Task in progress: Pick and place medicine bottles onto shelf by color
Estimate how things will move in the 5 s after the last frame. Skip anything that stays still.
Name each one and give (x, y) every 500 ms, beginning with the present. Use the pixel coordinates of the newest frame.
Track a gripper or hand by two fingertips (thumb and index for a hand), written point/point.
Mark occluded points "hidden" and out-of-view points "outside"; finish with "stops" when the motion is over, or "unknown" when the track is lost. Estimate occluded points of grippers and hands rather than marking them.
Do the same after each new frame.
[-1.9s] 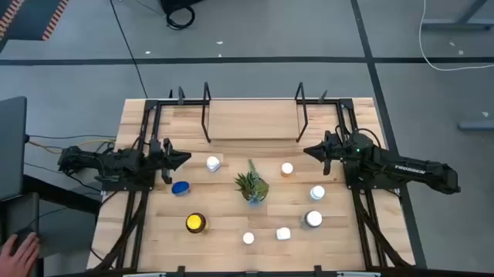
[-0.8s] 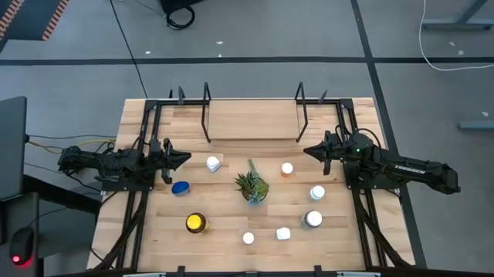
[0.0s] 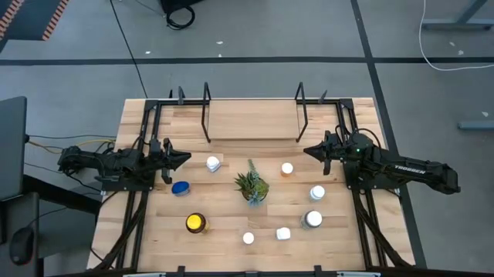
robot's left gripper: (192, 154)/(192, 156) (192, 154)/(192, 156) (192, 155)/(192, 156) (190, 153)/(190, 154) (181, 140)/(182, 142) (204, 133)/(205, 135) (216, 120)/(216, 121) (215, 113)/(216, 115) (214, 109)/(215, 111) (212, 98)/(214, 102) (213, 107)/(218, 114)
robot's right gripper: (303, 150)/(303, 150) (303, 150)/(303, 150) (303, 150)/(303, 150) (303, 150)/(303, 150) (303, 150)/(303, 150) (303, 150)/(303, 150) (308, 137)/(308, 137) (291, 115)/(291, 115) (275, 115)/(275, 115) (275, 110)/(275, 110) (280, 123)/(281, 121)

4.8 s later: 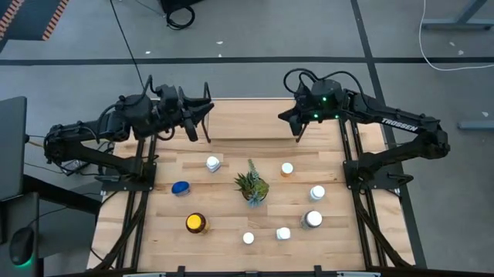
white bottle with blue label: (213, 164) (213, 164) (213, 164) (213, 164) (213, 164) (213, 164) (213, 164) (213, 164) (216, 162) (224, 145) (227, 112)
robot's left gripper: (211, 100)/(214, 104) (218, 122)/(224, 132) (229, 134)/(233, 145) (222, 146)/(228, 157) (209, 157)/(217, 168) (210, 157)/(217, 167) (210, 157)/(217, 167) (211, 158)/(216, 166) (211, 160)/(216, 169) (227, 135)/(232, 144) (224, 100)/(225, 110)
robot's right gripper: (278, 118)/(278, 117) (284, 130)/(288, 125) (290, 137)/(295, 133) (295, 148)/(301, 143) stops

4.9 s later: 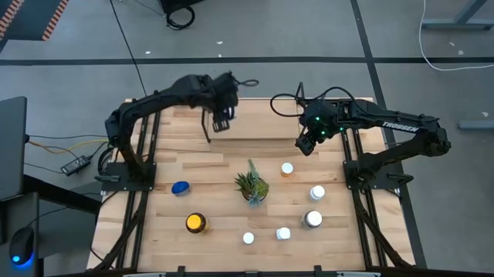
white bottle with blue label: (228, 113) (225, 107) (222, 100) stops
hand on the left: outside outside (213, 260)/(204, 242) (214, 259)/(205, 241) (213, 257)/(204, 238) (212, 257)/(203, 237) (211, 257)/(201, 238) (211, 268)/(201, 254) outside outside outside
robot's left gripper: (224, 105)/(226, 115) (227, 95)/(227, 104) (223, 94)/(223, 102) (225, 95)/(226, 103) (222, 97)/(222, 105) (222, 95)/(221, 104) (221, 95)/(221, 105) (221, 88)/(223, 103) (234, 116)/(239, 129) (233, 139)/(237, 151) (181, 161)/(187, 172)
robot's right gripper: (296, 146)/(301, 141) (296, 146)/(301, 140) (296, 145)/(301, 139) (296, 143)/(301, 137) (296, 143)/(301, 137) (296, 143)/(301, 137) (296, 143)/(301, 137) (296, 143)/(301, 137) (297, 145)/(301, 139) (301, 155)/(305, 147) (301, 157)/(306, 150)

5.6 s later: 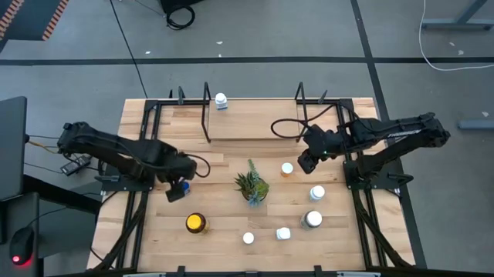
jar with blue lid: (181, 189) (181, 189) (181, 189) (181, 189) (181, 189) (193, 173) (215, 143) (226, 123) (222, 122) stops
robot's left gripper: (172, 175)/(179, 193) (176, 182)/(182, 200) (178, 177)/(185, 195) (175, 179)/(182, 197) (178, 181)/(184, 196) (185, 180)/(188, 188) (207, 130)/(211, 140) (226, 116)/(228, 126) (223, 115)/(224, 124) (221, 116)/(222, 125) (219, 119)/(220, 128)
robot's right gripper: (299, 158)/(306, 152) (300, 165)/(307, 160) (301, 165)/(308, 159) (302, 165)/(308, 158) (302, 165)/(308, 158) (305, 171)/(310, 164) (311, 163)/(315, 155) (315, 155)/(319, 147) (314, 150)/(319, 142) (315, 146)/(320, 138) (315, 147)/(320, 138)

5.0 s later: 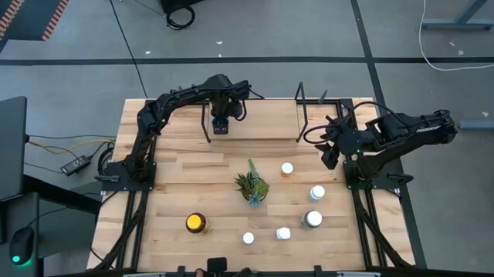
orange bottle with white cap: (286, 170) (286, 170) (286, 170) (286, 170) (286, 170) (286, 170) (286, 170) (286, 170) (286, 170) (286, 170) (282, 159)
robot's left gripper: (219, 119)/(220, 128) (214, 119)/(215, 130) (221, 105)/(224, 119) (234, 112)/(239, 126) (233, 129)/(241, 144) (211, 129)/(217, 145) (205, 141)/(209, 158) (204, 146)/(207, 164) stops
robot's right gripper: (315, 147)/(320, 138) (315, 145)/(321, 137) (315, 145)/(321, 137) (313, 150)/(319, 142) (301, 164)/(305, 155) (287, 171)/(290, 158) (285, 176)/(288, 163) (286, 177)/(292, 165) (288, 174)/(294, 163) (285, 172)/(292, 162) (284, 171)/(290, 162)

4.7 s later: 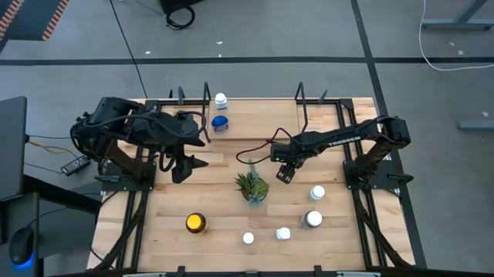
orange bottle with white cap: (286, 170) (280, 152) (276, 136) (279, 123) (281, 110) (283, 102) stops
robot's left gripper: (205, 146)/(208, 164) (205, 146)/(208, 164) (205, 142)/(209, 160) (204, 137)/(211, 154) (204, 130)/(213, 144) (204, 127)/(214, 140) (204, 125)/(214, 138) (204, 125)/(214, 138) (204, 125)/(214, 138) (208, 117)/(217, 133) (209, 113)/(218, 129)
robot's right gripper: (286, 171)/(291, 163) (278, 165)/(284, 157) (273, 134)/(280, 127) (283, 118)/(288, 110) (280, 112)/(283, 103) (285, 108)/(286, 99) (284, 107)/(285, 99) (285, 108)/(287, 98) (288, 108)/(291, 96) (286, 111)/(291, 99) (285, 151)/(293, 140)

